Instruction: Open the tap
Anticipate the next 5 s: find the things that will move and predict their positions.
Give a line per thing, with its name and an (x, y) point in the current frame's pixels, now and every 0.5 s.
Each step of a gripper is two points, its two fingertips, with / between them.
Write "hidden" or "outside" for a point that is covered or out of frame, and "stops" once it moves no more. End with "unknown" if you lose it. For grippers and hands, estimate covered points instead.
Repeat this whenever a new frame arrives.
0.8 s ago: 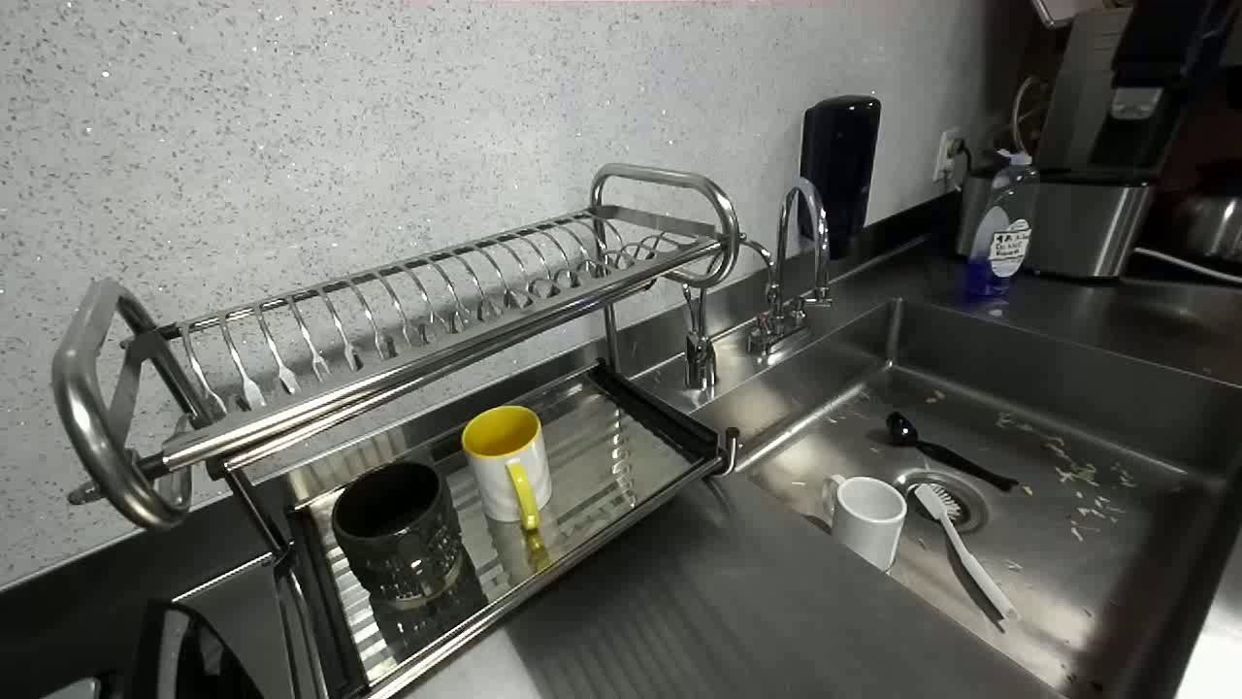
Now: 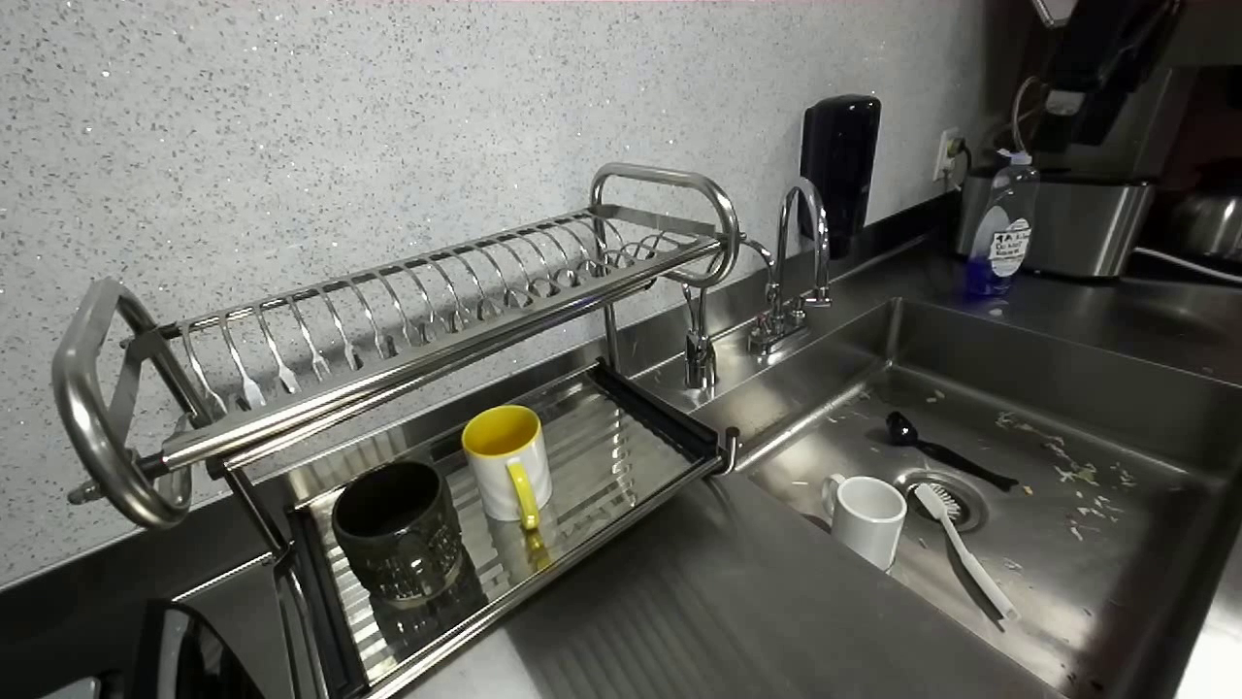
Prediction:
gripper: (1077, 142)/(1043, 149) (1018, 163)/(972, 185) (1017, 185)/(967, 210) (1013, 203)/(960, 223) (947, 250)/(898, 261) (919, 267)/(872, 278) (905, 278)/(857, 285) (854, 298)/(827, 300) (825, 303)/(824, 303) stops

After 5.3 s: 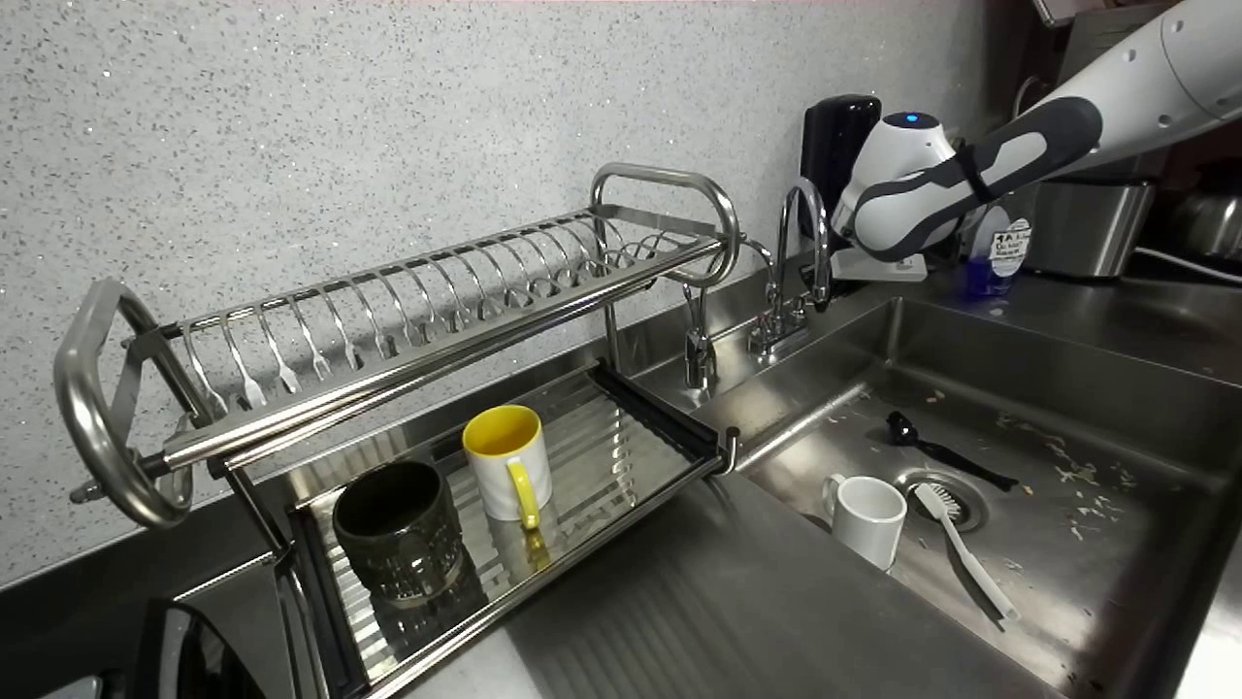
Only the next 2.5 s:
gripper: (821, 308)/(821, 308) (821, 306)/(820, 306) (821, 305)/(820, 305) (827, 304)/(827, 304) (858, 270)/(858, 270) (892, 251)/(891, 252)

